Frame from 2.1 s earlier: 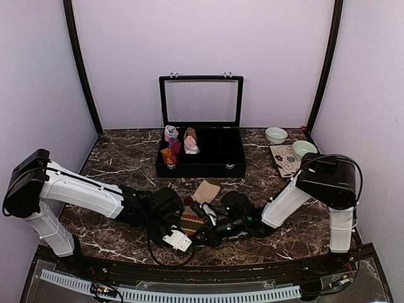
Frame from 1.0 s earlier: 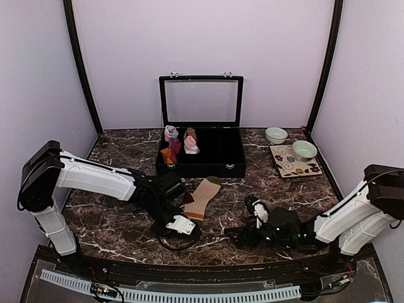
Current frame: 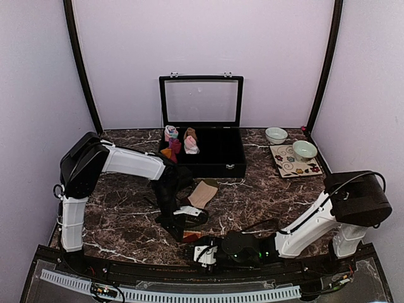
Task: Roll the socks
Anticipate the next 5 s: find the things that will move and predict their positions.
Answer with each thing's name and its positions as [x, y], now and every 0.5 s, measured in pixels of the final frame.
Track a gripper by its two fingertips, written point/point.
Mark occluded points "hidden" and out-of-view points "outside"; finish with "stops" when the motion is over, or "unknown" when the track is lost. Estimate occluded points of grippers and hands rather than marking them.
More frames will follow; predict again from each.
left gripper: [179, 241]/[182, 240] [179, 242]/[181, 241] [179, 242]/[181, 241] [179, 242]/[181, 241] [177, 243]/[180, 242] [171, 244]/[176, 245] [155, 227]/[159, 226] [175, 241]/[182, 233] [182, 244]/[188, 238] [187, 245]/[191, 240] [187, 245]/[191, 240]
right gripper: [191, 258]/[194, 244] [182, 251]/[185, 240] [179, 248]/[182, 239] [180, 243]/[182, 238] [181, 241]/[182, 237] [180, 239]/[181, 236] [184, 245]/[184, 241] [186, 245]/[185, 242] [190, 244]/[189, 241] stops

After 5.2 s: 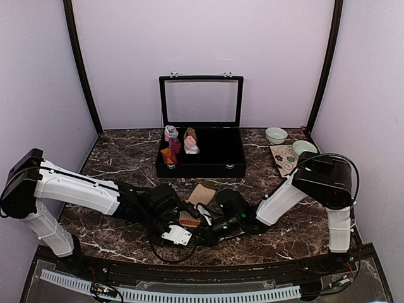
left gripper: [187, 245]/[191, 240] [188, 244]/[191, 240] [188, 244]/[191, 240] [188, 244]/[191, 241] [188, 244]/[190, 241] [188, 244]/[190, 241] [186, 243]/[189, 241] [182, 242]/[184, 240] [177, 241]/[180, 239] [174, 240]/[176, 239] [172, 240]/[175, 238]
right gripper: [191, 244]/[191, 241] [192, 244]/[191, 241] [192, 244]/[191, 241] [192, 244]/[192, 241] [193, 244]/[192, 241] [195, 244]/[193, 239] [214, 247]/[207, 239] [215, 251]/[208, 241] [192, 252]/[190, 242] [172, 252]/[174, 242] [171, 243]/[173, 237]

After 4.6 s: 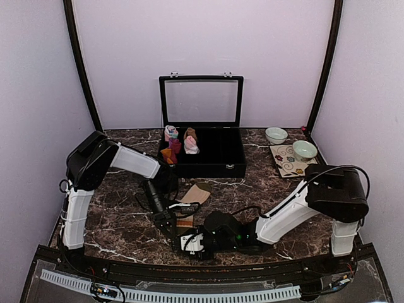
beige striped sock: [190, 210] [188, 210] [187, 210] [185, 209] [182, 215] stops
left gripper: [174, 240]/[176, 239] [172, 239]/[175, 238] [169, 238]/[173, 237] [155, 231]/[159, 230] [158, 239]/[163, 236] [161, 244]/[168, 239] [163, 246]/[170, 239] [173, 246]/[178, 240] [177, 246]/[181, 241] stops
right gripper: [172, 248]/[174, 240] [171, 241]/[173, 236] [171, 235]/[173, 231] [175, 239]/[175, 236] [177, 247]/[177, 244] [176, 247]/[176, 244] [174, 244]/[173, 241] [178, 243]/[177, 239] [179, 242]/[178, 239] [179, 242]/[178, 239] [182, 241]/[181, 237]

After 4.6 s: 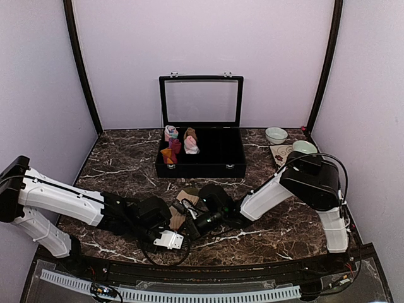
beige striped sock: [180, 215] [180, 214] [180, 213] [183, 212] [181, 206] [180, 206] [175, 212] [173, 213] [171, 214] stops
left gripper: [179, 246]/[181, 242] [178, 245]/[181, 241] [178, 244]/[181, 241] [178, 243]/[180, 240] [174, 236]/[177, 234] [171, 235]/[173, 234] [163, 242]/[166, 241] [161, 244]/[164, 243] [159, 244]/[162, 243] [152, 243]/[157, 241] [144, 242]/[151, 238]
right gripper: [179, 242]/[178, 239] [183, 240]/[182, 236] [187, 238]/[185, 234] [203, 237]/[198, 228] [228, 241]/[220, 230] [207, 247]/[214, 238] [177, 253]/[176, 239] [169, 249]/[166, 238] [163, 243]/[163, 237] stops

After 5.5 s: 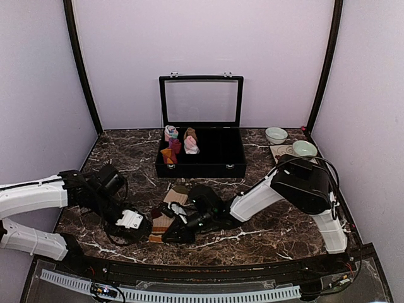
beige striped sock: [167, 212] [167, 212] [167, 212] [169, 210] [173, 207] [174, 206] [172, 207] [168, 216] [167, 217] stops
left gripper: [137, 241]/[145, 234] [156, 244]/[162, 238] [160, 242]/[163, 238] [163, 240]/[166, 236] [165, 237]/[167, 234] [163, 235]/[166, 233] [163, 236]/[166, 235] [161, 244]/[164, 243] [160, 245]/[163, 244] [151, 240]/[155, 236] [135, 228]/[141, 219]
right gripper: [163, 240]/[162, 237] [168, 238]/[167, 235] [169, 237]/[167, 234] [173, 235]/[171, 230] [185, 231]/[180, 225] [205, 235]/[196, 228] [206, 245]/[198, 233] [176, 251]/[171, 230] [163, 244]/[161, 233] [160, 241]/[160, 236] [159, 243]/[159, 240]

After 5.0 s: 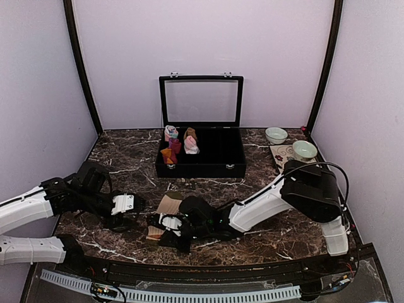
beige striped sock: [163, 216] [161, 216] [160, 217] [162, 217] [164, 218] [167, 220] [169, 221] [171, 222] [171, 222] [169, 221] [168, 220]
left gripper: [133, 227]/[140, 218] [139, 250]/[148, 240] [151, 251]/[156, 243] [153, 248]/[158, 243] [156, 246]/[159, 241] [159, 245]/[162, 241] [163, 246]/[165, 242] [167, 246]/[169, 243] [166, 246]/[168, 242] [160, 243]/[162, 239] [157, 241]/[159, 237]
right gripper: [159, 244]/[159, 240] [157, 239]/[157, 236] [157, 238]/[156, 235] [159, 238]/[158, 235] [162, 239]/[161, 235] [169, 236]/[166, 231] [179, 228]/[174, 222] [189, 220]/[182, 213] [201, 217]/[193, 208] [215, 218]/[207, 209] [209, 199]/[201, 186]

